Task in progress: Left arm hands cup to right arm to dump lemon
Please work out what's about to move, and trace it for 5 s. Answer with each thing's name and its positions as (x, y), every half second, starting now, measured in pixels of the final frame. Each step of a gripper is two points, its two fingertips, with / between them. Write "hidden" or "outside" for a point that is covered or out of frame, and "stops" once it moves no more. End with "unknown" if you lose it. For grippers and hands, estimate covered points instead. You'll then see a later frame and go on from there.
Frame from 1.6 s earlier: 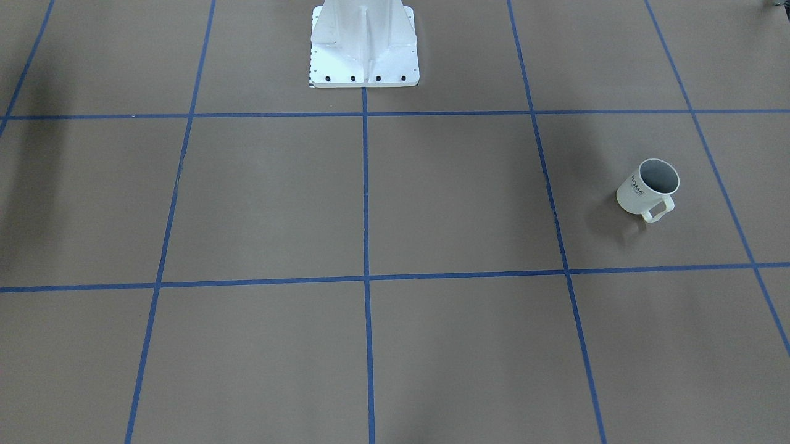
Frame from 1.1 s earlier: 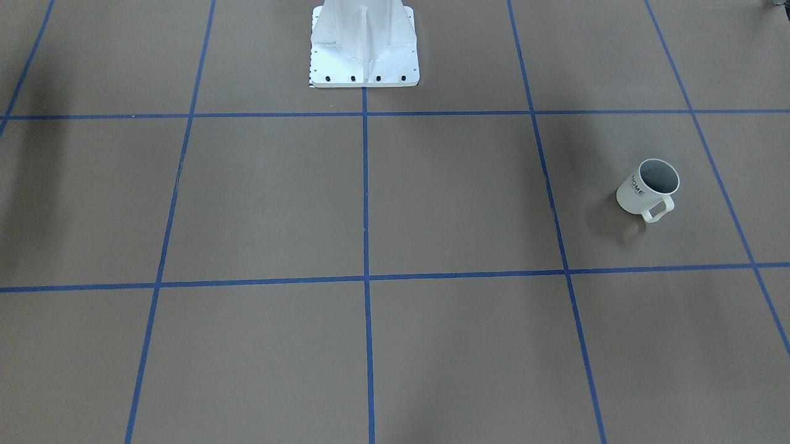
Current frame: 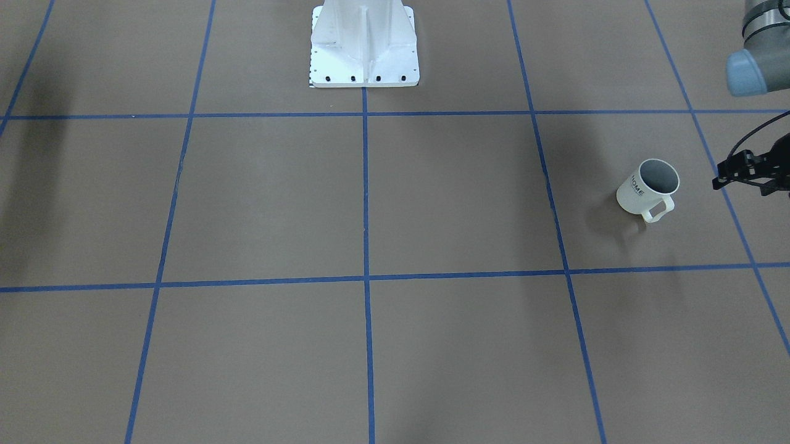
white mug: (648, 190) (648, 190) (648, 190) (636, 195) (621, 202) (544, 211) (460, 220) (377, 229) (349, 242) (337, 247) (334, 236)
yellow-green lemon: hidden hidden hidden hidden hidden hidden hidden (369, 232) (347, 245) (334, 251) (331, 241)
robot's left gripper: (760, 192)/(715, 186) (720, 196)/(678, 188) (693, 192)/(664, 186) (669, 189)/(668, 188) (628, 199)/(626, 199) (533, 199)/(531, 200) (443, 213)/(441, 213) (395, 216)/(393, 216) (363, 229)/(362, 230) (358, 233)/(356, 234) (355, 215)/(353, 216)
robot's right gripper: outside outside outside outside outside outside (51, 195)/outside (142, 208)/(80, 234) (238, 188)/(179, 207) (300, 158)/(246, 174) (327, 143)/(276, 156)

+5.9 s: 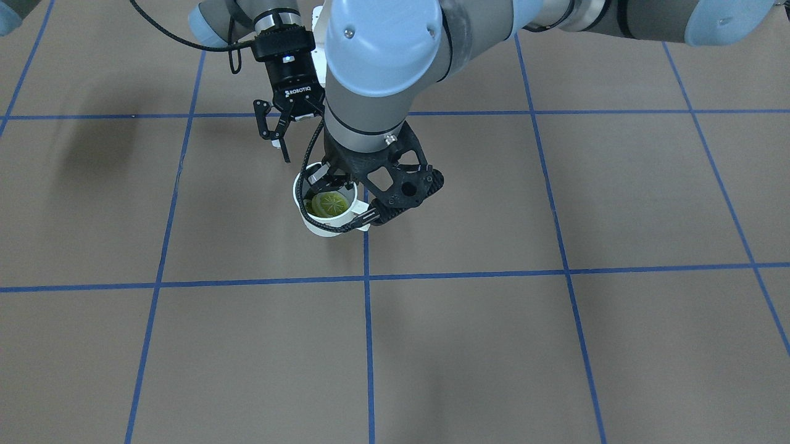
white mug: (330, 203) (325, 196) (324, 186) (323, 176) (318, 170) (312, 164) (309, 160) (309, 157) (303, 157) (244, 160) (212, 162)
yellow-green lemon: (327, 205) (323, 196) (321, 184) (320, 173) (315, 168) (311, 162) (308, 157) (307, 154) (300, 155) (241, 163) (210, 168)
robot's left gripper: (350, 182)/(348, 183) (342, 175)/(340, 176) (344, 159)/(342, 160) (342, 152)/(340, 153) (336, 146)/(334, 147) (332, 141)/(330, 142) (328, 138)/(327, 138) (328, 134)/(325, 136) (344, 119)/(304, 136) (372, 114)/(313, 139) (408, 124)/(351, 149)
robot's right gripper: (340, 150)/(291, 162) (342, 152)/(292, 162) (340, 156)/(287, 166) (339, 157)/(286, 167) (338, 158)/(284, 168) (337, 162)/(283, 171) (336, 163)/(283, 172) (335, 164)/(285, 173) (333, 164)/(286, 173) (303, 164)/(256, 176) (161, 186)/(115, 195)

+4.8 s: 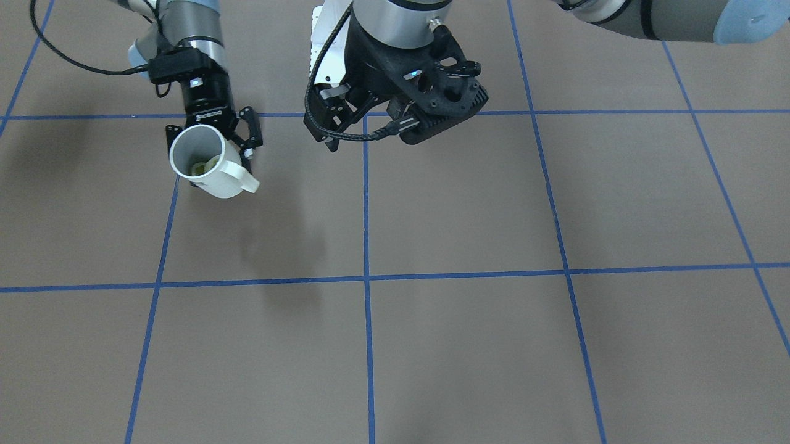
robot's left gripper: (391, 120)/(333, 145) (411, 122)/(355, 146) (430, 131)/(376, 154) (439, 136)/(387, 157) (438, 130)/(387, 150) (438, 129)/(386, 149) (438, 128)/(387, 148) (440, 126)/(388, 146) (440, 123)/(388, 143) (440, 122)/(387, 142) (438, 115)/(383, 135)
robot's right gripper: (240, 177)/(194, 188) (72, 188)/(26, 196) outside outside outside outside outside outside outside outside outside

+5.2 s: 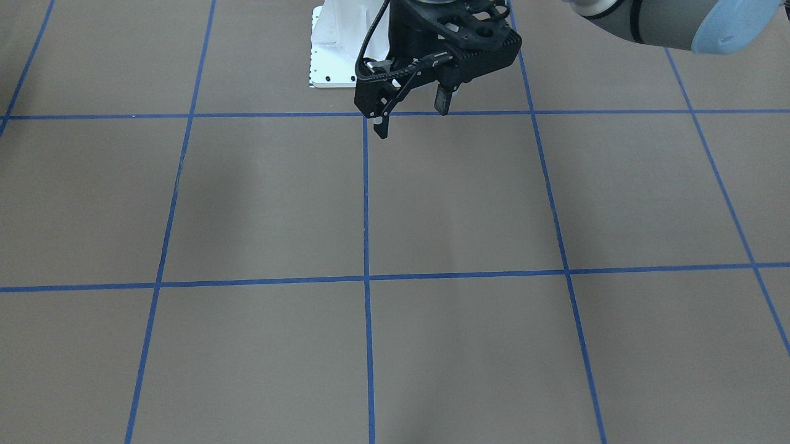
white mug: hidden hidden hidden hidden hidden (52, 249) (131, 238) (274, 217) (314, 196) (337, 181) (338, 178)
robot's left gripper: (437, 112)/(381, 133) (437, 111)/(380, 131) (433, 104)/(375, 125) (426, 101)/(369, 121) (423, 94)/(366, 112) (427, 94)/(369, 111) (413, 92)/(356, 108) (389, 93)/(338, 108) (376, 118)/(331, 129) (381, 132)/(327, 145) (377, 147)/(327, 161)
robot's right gripper: outside outside outside outside outside (23, 240)/(12, 253) (189, 264)/(155, 274) (310, 233)/(267, 238) (355, 209)/(310, 211) (361, 196)/(316, 198) (361, 192)/(315, 194)

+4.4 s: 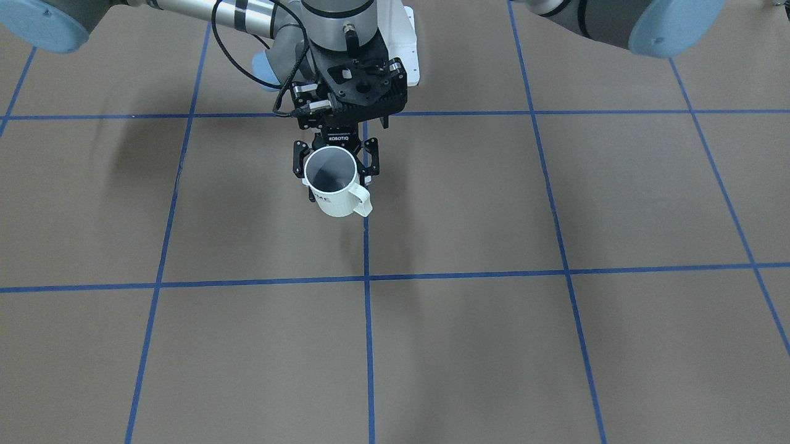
white mug: (337, 181) (338, 179) (339, 177) (340, 175) (341, 174) (337, 173) (332, 171) (344, 162) (412, 161) (510, 163) (608, 165)
robot's left gripper: (381, 127)/(329, 139) (379, 146)/(326, 160) (375, 150)/(335, 162) (372, 153)/(343, 162) (365, 155)/(349, 160) (357, 155)/(354, 156) (353, 150)/(350, 151) (367, 140)/(364, 140) (479, 147)/(476, 147) (588, 151)/(586, 151) (640, 158)/(638, 158)
robot's right gripper: (360, 200)/(315, 201) (361, 192)/(316, 194) (363, 187)/(317, 189) (362, 184)/(316, 187) (361, 185)/(315, 187) (358, 187)/(311, 189) (349, 194)/(299, 195) (340, 206)/(293, 209) (297, 243)/(248, 249) (183, 255)/(129, 267) (35, 242)/outside

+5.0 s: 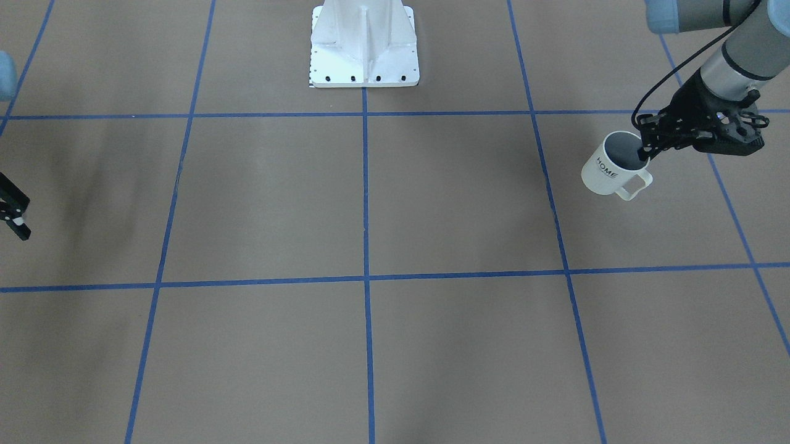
white mug: (616, 165) (639, 176) (648, 180) stops
robot's left gripper: (643, 159)/(641, 158) (670, 171)/(668, 171) (675, 175)/(673, 176) (681, 176)/(670, 177) (736, 172)/(692, 173) outside/(786, 157) outside outside outside stops
robot's right gripper: (28, 239)/outside outside outside outside outside outside outside outside stops

